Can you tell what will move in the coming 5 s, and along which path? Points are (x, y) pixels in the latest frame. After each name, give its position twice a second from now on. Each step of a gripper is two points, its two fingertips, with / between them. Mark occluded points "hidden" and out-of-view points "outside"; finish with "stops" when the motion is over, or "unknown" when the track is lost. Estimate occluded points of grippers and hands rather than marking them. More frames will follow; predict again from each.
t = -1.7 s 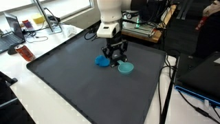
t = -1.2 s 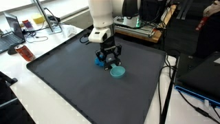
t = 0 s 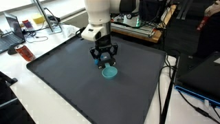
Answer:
teal scoop with black handle mount: (108, 68) (103, 66) (97, 64) (91, 64) (86, 64) (84, 65) (82, 63) (86, 57) (94, 52) (99, 52) (102, 53)
gripper: (101, 63)/(110, 61) (97, 59)/(106, 58) (91, 58)/(101, 57) (86, 55)/(95, 55) (85, 57)/(93, 57) (85, 59)/(93, 58) (84, 59)/(91, 58) (85, 55)/(93, 53) (94, 50)/(102, 48) (96, 50)/(105, 48) (99, 50)/(108, 49)

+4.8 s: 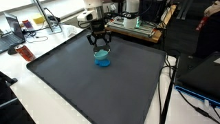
teal scoop with black handle mount: (101, 52) (103, 54) (103, 54) (105, 56) (108, 57) (110, 60) (116, 63) (115, 66) (114, 70) (111, 72) (108, 73)
gripper: (98, 50)/(107, 49) (99, 50)/(108, 50) (99, 49)/(107, 50) (102, 49)/(110, 51) (103, 51)/(112, 53) (105, 52)/(113, 55) (109, 54)/(117, 57) (109, 56)/(116, 58) (107, 59)/(115, 61) (105, 60)/(114, 62) (103, 60)/(112, 62)

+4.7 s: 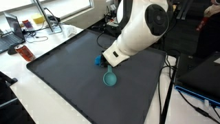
teal scoop with black handle mount: (110, 73) (108, 73) (105, 74) (100, 73) (95, 71) (92, 66) (92, 57) (95, 46) (104, 35) (110, 27) (111, 22)
gripper: (104, 60)/(113, 62) (103, 60)/(112, 62) (102, 62)/(111, 63) (98, 62)/(107, 63) (94, 60)/(103, 61) (90, 55)/(99, 56) (91, 48)/(100, 49) (93, 38)/(102, 39) (99, 29)/(108, 27) (103, 23)/(112, 20) (104, 20)/(113, 18)

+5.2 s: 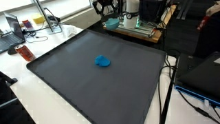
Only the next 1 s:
teal scoop with black handle mount: (111, 21) (113, 39) (114, 55)
gripper: (104, 20)/(114, 18) (104, 22)/(115, 19) (104, 25)/(118, 23)

